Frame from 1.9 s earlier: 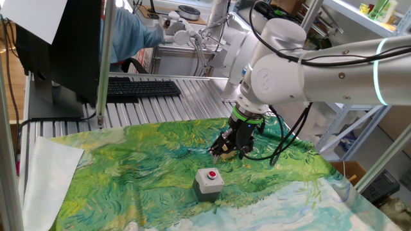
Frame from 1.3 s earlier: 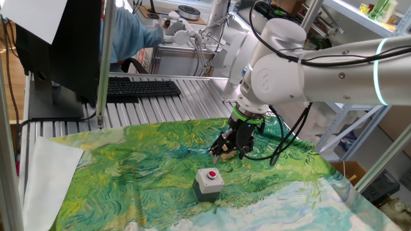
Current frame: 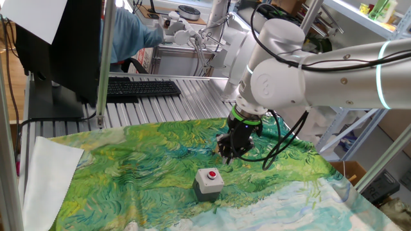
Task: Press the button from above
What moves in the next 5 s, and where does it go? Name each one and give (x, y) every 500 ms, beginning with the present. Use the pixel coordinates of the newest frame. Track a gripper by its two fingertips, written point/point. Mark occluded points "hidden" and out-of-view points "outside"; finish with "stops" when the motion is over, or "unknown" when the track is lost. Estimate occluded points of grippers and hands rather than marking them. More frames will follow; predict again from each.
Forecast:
gripper: (222, 163)/(227, 163) (224, 163)/(224, 163) (224, 162)/(224, 162) (222, 162)/(222, 162) (220, 163)/(220, 163) (218, 164)/(218, 164) (219, 164)/(219, 164) (218, 163)/(218, 163) (217, 165)/(217, 165) (217, 167)/(217, 167) (216, 170)/(216, 170)

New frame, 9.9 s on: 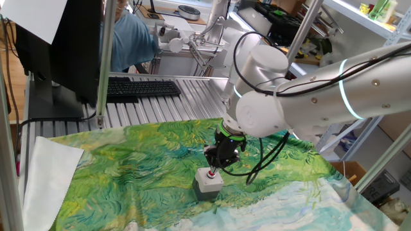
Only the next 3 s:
gripper: (212, 171)/(212, 171) (213, 170)/(213, 170) (215, 170)/(215, 170) (216, 170)/(216, 170) stops

